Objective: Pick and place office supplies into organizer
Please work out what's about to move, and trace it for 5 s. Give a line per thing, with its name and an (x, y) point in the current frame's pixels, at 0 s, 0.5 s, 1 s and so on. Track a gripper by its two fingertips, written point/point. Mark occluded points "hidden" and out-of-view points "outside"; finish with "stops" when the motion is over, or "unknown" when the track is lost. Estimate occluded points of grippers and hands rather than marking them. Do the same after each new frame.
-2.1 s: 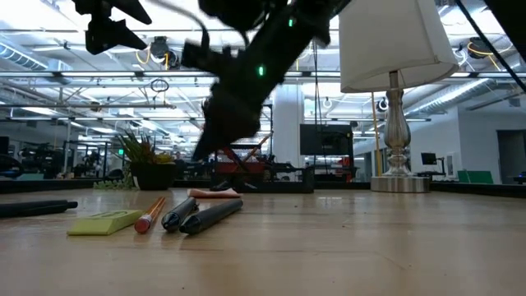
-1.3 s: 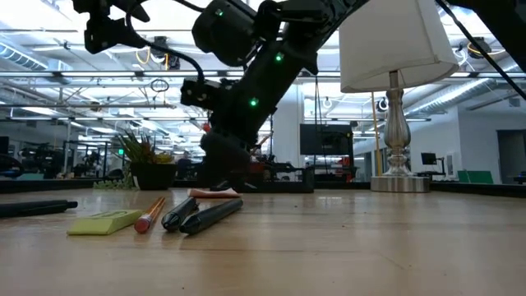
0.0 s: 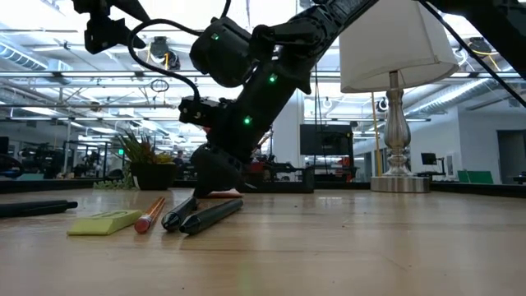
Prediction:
pink sticky note pad: (216, 193) (247, 188) (271, 137) (289, 138) (287, 147) (286, 163) (288, 174) (288, 184) stops
robot's left gripper: (147, 47)/(149, 22) (147, 47)/(149, 21) (149, 45)/(151, 20) (151, 44)/(152, 18) (150, 43)/(152, 18) (150, 44)/(153, 18) (153, 41)/(156, 16) (153, 41)/(156, 15) (147, 38)/(150, 8) (149, 45)/(156, 15) (153, 68)/(169, 38)
robot's right gripper: (204, 201)/(207, 197) (228, 184)/(229, 184) (258, 121)/(258, 121) (274, 127)/(274, 127) (279, 147)/(279, 147) (271, 150)/(271, 150) (277, 156)/(277, 155) (271, 153)/(277, 149) (254, 92)/(264, 98) (317, 17)/(320, 32) (380, 18)/(375, 34)

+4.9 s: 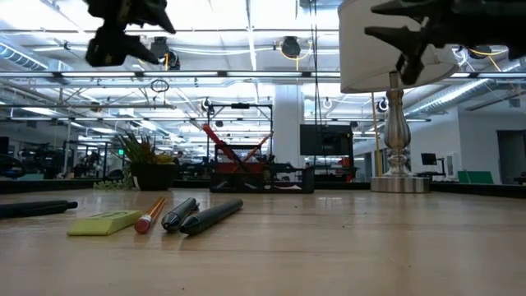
black click pen: (35, 209) (35, 209) (35, 209) (35, 209) (35, 209) (35, 209) (35, 209) (36, 209) (41, 210) (69, 194) (133, 153)
robot's left gripper: (161, 63)/(173, 32) (113, 54)/(133, 16) (17, 118)/(60, 93) (51, 114)/(92, 94) (56, 154)/(93, 144) (40, 193)/(75, 194) (26, 219)/(62, 220) (34, 219)/(63, 220) (49, 219)/(59, 219) (87, 207)/(93, 207) (151, 148)/(158, 145)
robot's right gripper: (373, 13)/(368, 29) (397, 40)/(390, 57) (395, 52)/(390, 68) stops

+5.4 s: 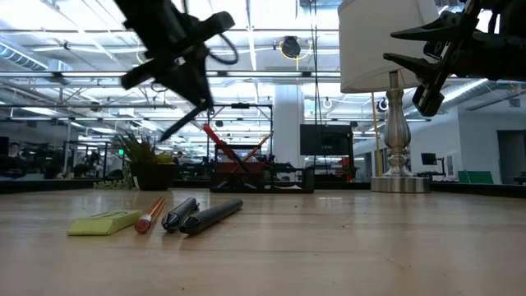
black click pen: (184, 121) (234, 102) (238, 91) (240, 123) (248, 128) (236, 158) stops
robot's left gripper: (207, 107)/(212, 105) (246, 81)/(249, 79) (243, 69)/(246, 68) (248, 100)/(251, 99) (253, 102)/(257, 100) (245, 112)/(256, 108) (241, 113)/(253, 104) (187, 135)/(201, 127) (176, 128)/(194, 108) (96, 133)/(127, 107) (125, 135)/(164, 116)

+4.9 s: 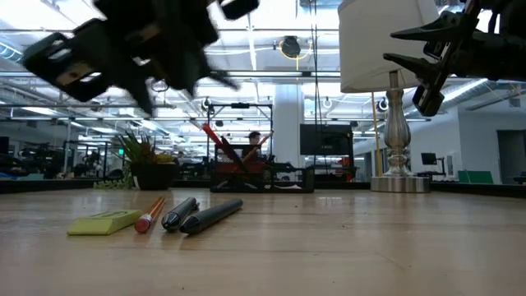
yellow eraser: (105, 222) (105, 222) (105, 222) (105, 222) (105, 222) (105, 222) (121, 203) (142, 179) (162, 155) (210, 160) (226, 147)
robot's left gripper: (148, 116)/(184, 95) (106, 145)/(138, 137) (101, 169)/(137, 164) (76, 205)/(129, 204) (78, 208)/(132, 207) (80, 232)/(133, 232) (102, 233)/(121, 233) (103, 208)/(121, 207) (159, 154)/(171, 152) (208, 159)/(215, 158) (211, 161)/(215, 161)

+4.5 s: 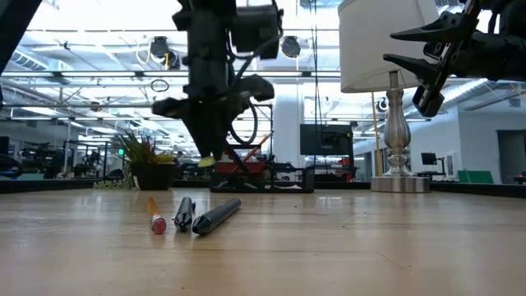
yellow eraser: (210, 160) (226, 147) (236, 138) (241, 139) (245, 149) (245, 163) (245, 177) (248, 181) stops
robot's left gripper: (208, 159)/(215, 158) (211, 161)/(215, 161) (236, 134)/(238, 134) (243, 134)/(243, 135) (239, 150)/(238, 151) (236, 152)/(237, 154) (227, 152)/(233, 154) (209, 138)/(217, 132) (251, 113)/(281, 98) (207, 155)/(262, 143) (216, 182)/(263, 176)

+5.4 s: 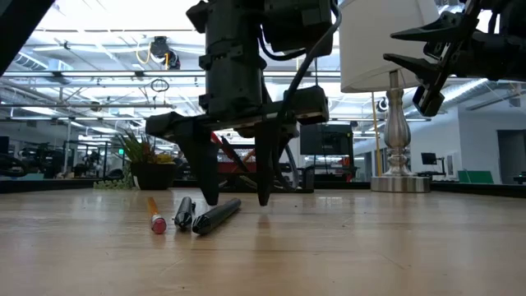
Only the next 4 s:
orange pencil: (155, 216) (155, 216) (150, 216) (145, 216) (141, 216) stops
matte black pen: (216, 216) (216, 216) (223, 207) (230, 197) (239, 180) (251, 126) (241, 103) (246, 119) (250, 135)
robot's left gripper: (213, 205)/(259, 202) (215, 209)/(256, 207) (234, 208)/(252, 207) (238, 208)/(248, 207) (263, 173)/(271, 171) (266, 108)/(271, 107) (250, 81)/(254, 81) (258, 92)/(262, 92) (254, 111)/(258, 111)

